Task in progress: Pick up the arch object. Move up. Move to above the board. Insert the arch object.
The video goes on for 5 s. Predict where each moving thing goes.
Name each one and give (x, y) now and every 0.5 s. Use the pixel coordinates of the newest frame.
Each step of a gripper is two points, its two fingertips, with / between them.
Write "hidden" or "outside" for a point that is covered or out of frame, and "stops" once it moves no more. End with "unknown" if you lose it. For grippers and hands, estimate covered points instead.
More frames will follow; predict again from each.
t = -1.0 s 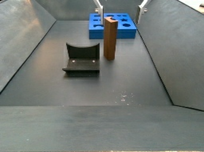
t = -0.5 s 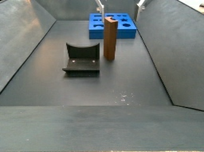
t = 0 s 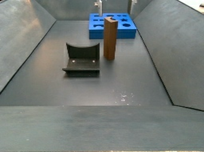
brown arch peg: (110, 38) (110, 38) (112, 38) (113, 38) (112, 37) (112, 27) (112, 16) (111, 8) (111, 2) hidden hidden
gripper: (102, 15)/(127, 13) (98, 23)/(121, 21) (106, 30)/(116, 29) (106, 29)/(116, 28) (107, 28)/(117, 27) (107, 17)/(117, 16) outside outside outside outside outside

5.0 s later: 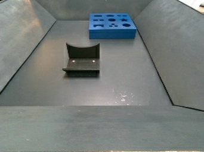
brown arch peg: hidden hidden hidden (105, 3) (105, 4) (104, 6) (101, 8) (100, 9) (99, 10) (99, 12) (100, 13)
gripper: outside outside outside outside outside outside outside outside outside outside/(98, 0) (99, 2)/(99, 5)

